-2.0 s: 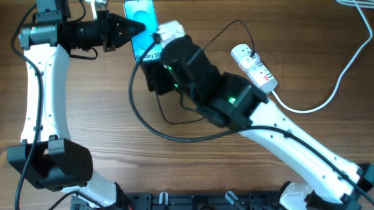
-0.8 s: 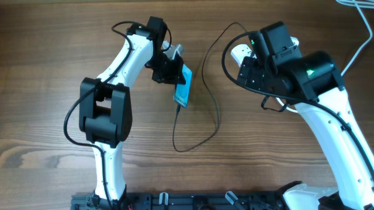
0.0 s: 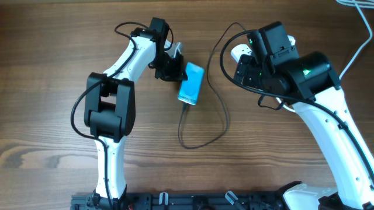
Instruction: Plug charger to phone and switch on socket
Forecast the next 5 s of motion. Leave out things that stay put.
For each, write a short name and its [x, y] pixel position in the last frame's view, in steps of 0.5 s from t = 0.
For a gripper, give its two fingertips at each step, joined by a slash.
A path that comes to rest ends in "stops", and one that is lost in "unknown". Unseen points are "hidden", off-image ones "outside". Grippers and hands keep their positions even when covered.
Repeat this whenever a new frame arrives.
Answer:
robot's left gripper: [184, 80]/[188, 79] [177, 83]/[185, 81] [126, 45]/[154, 39] stops
robot's right gripper: [243, 71]/[278, 80] [259, 60]/[292, 73] [279, 44]/[307, 55] [261, 64]/[287, 72] [264, 63]/[289, 73] [263, 65]/[286, 75] [262, 62]/[285, 73] [260, 63]/[283, 73] [262, 64]/[285, 75] stops

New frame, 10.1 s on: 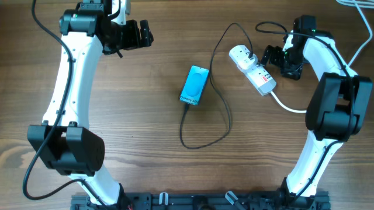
robot's right gripper: [261, 64]/[283, 74] [260, 64]/[282, 74] [258, 65]/[281, 74] [264, 62]/[285, 74] [259, 63]/[281, 73] [259, 64]/[281, 74] [258, 66]/[281, 76] [266, 66]/[292, 77] [279, 114]/[312, 120] [289, 135]/[325, 137] [288, 138]/[323, 139]

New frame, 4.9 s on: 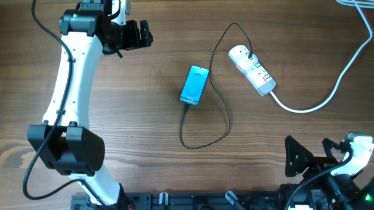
robot's right gripper: [288, 137]/[323, 139] [287, 138]/[323, 139] [287, 140]/[323, 143] [276, 131]/[311, 126] [270, 119]/[305, 110] [266, 109]/[301, 100] [268, 106]/[302, 99] [271, 107]/[303, 106] stops

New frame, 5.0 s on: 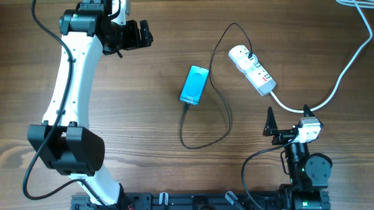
robot's left gripper: [125, 45]/[153, 39] [123, 44]/[155, 41] [116, 87]/[147, 85] [118, 99]/[147, 98] [113, 107]/[142, 107] [115, 107]/[144, 110] [102, 108]/[133, 110] [99, 106]/[130, 108] [98, 108]/[127, 107] [94, 113]/[125, 110] [89, 114]/[121, 110]

